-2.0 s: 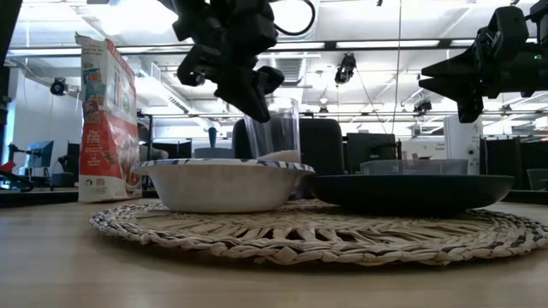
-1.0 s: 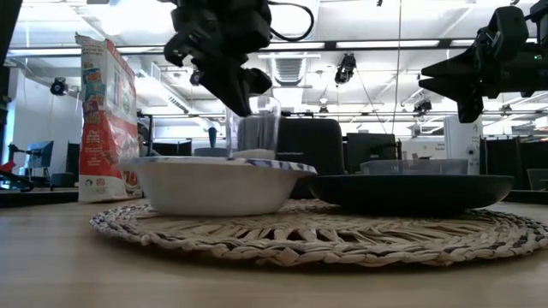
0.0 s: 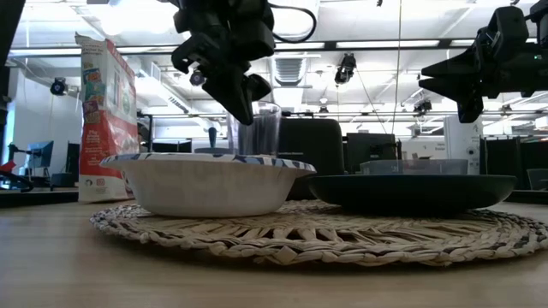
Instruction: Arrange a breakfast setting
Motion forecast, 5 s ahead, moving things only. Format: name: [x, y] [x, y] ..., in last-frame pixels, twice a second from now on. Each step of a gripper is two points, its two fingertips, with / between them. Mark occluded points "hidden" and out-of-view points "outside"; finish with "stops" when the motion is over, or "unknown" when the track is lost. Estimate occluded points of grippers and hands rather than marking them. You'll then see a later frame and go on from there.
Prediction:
red and white cereal box: [109, 123] [109, 123] [109, 123] [109, 123] [109, 123] [109, 123] [109, 123] [109, 123] [112, 123] [117, 121] [121, 118]
robot's left gripper: [249, 124]/[247, 124] [256, 105]/[252, 103] [245, 69]/[241, 65] [198, 94]/[204, 89] [144, 114]/[158, 119] [96, 116]/[119, 123] [73, 117]/[101, 125] [73, 121]/[108, 127] [95, 131]/[125, 130] [101, 134]/[111, 133] [112, 127]/[112, 127]

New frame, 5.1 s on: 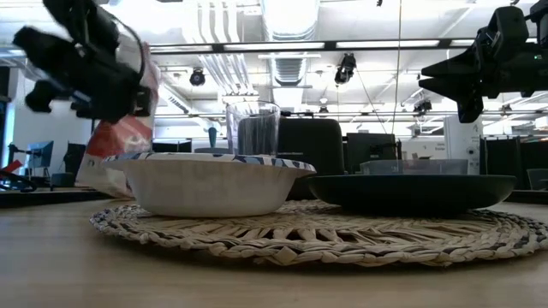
red and white cereal box: [122, 118] [128, 98] [134, 78] [140, 55] [148, 24] [149, 8] [147, 2] [150, 0] [130, 8] [92, 25] [73, 39]
robot's left gripper: [117, 119]/[117, 119] [141, 83]/[141, 83] [138, 64]/[138, 64] [141, 18]/[141, 18] outside outside outside outside outside outside outside

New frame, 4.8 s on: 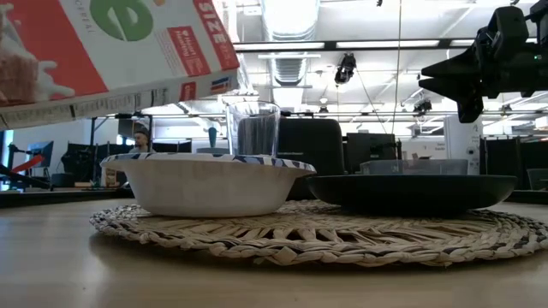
red and white cereal box: [68, 34] [79, 47] [90, 59] [86, 64] [70, 53] [70, 51] [75, 51] [69, 46] [65, 12] [84, 3] [110, 1]

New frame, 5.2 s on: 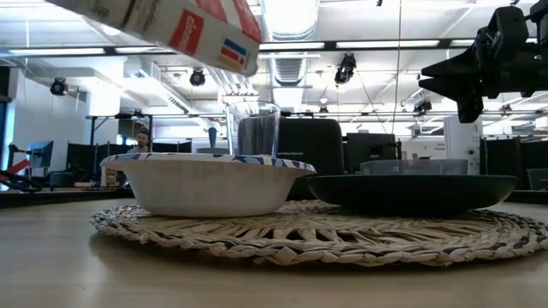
red and white cereal box: [120, 0] [114, 20] [106, 38] [92, 43] [91, 43] [100, 40] [104, 38] [107, 39] [103, 38] [89, 29] [80, 24]

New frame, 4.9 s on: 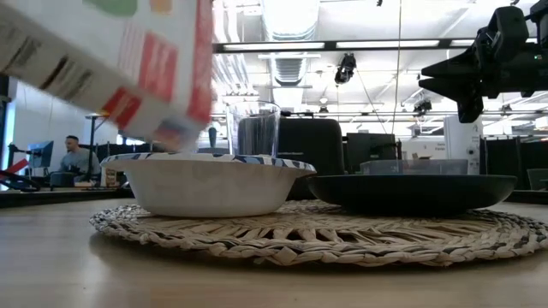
red and white cereal box: [77, 22] [91, 31] [104, 39] [120, 34] [133, 28] [140, 30] [147, 30] [138, 32] [108, 39] [109, 44] [136, 22]

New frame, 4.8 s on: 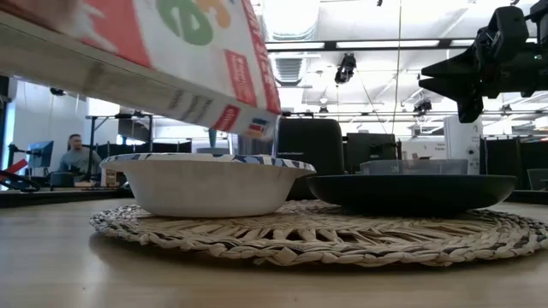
red and white cereal box: [122, 36] [158, 0] [141, 0] [128, 22] [115, 44] [106, 61] [115, 59] [117, 54] [118, 48] [120, 44] [122, 43]
robot's right gripper: [423, 79]/[421, 87] [423, 79]/[421, 87] [423, 79]/[421, 87] [423, 79]/[421, 87] [423, 79]/[421, 87] [423, 79]/[421, 87] [423, 79]/[421, 87] [423, 79]/[421, 87] [423, 76]/[421, 86] [428, 37]/[422, 50] [399, 59]/[396, 71]

